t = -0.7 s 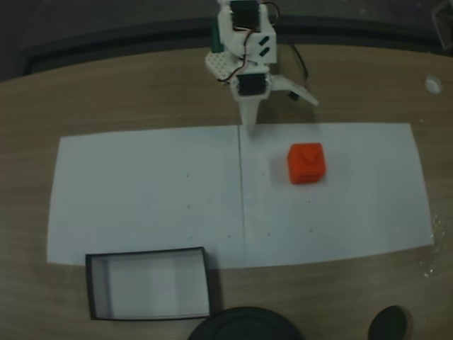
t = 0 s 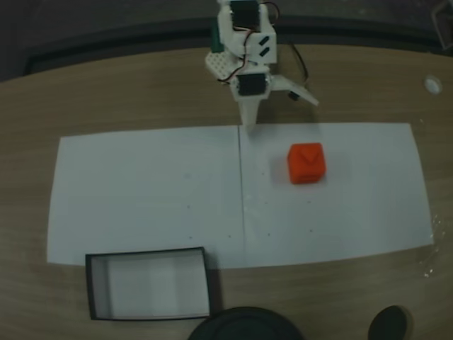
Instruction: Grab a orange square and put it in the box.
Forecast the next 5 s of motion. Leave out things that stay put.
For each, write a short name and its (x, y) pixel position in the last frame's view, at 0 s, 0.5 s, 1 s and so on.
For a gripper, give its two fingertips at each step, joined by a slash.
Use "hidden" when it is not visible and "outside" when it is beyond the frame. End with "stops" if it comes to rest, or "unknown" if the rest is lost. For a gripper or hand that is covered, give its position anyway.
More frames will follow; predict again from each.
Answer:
orange cube: (306, 163) (306, 163) (306, 163) (306, 163) (306, 163) (307, 164) (305, 166) (276, 187) (229, 220) (192, 246) (161, 268)
gripper: (254, 143)/(254, 143) (254, 143)/(254, 143) (254, 143)/(254, 143) (266, 141)/(261, 140) (323, 140)/(304, 130) (330, 164)/(308, 145) (324, 170)/(303, 151) (316, 178)/(305, 167) (289, 223)/(280, 210) (119, 271)/(126, 259) (133, 299)/(138, 285)

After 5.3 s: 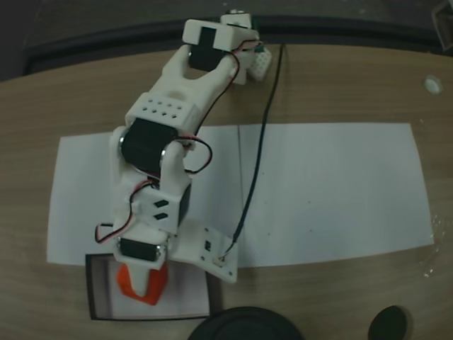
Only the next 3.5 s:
orange cube: (142, 280) (175, 283) (172, 283) stops
gripper: (138, 300)/(143, 286) (147, 296)/(157, 273) (173, 240)/(173, 239) outside (245, 19)/(245, 19) (243, 80)/(243, 80) (242, 138)/(242, 138) (242, 144)/(242, 144)

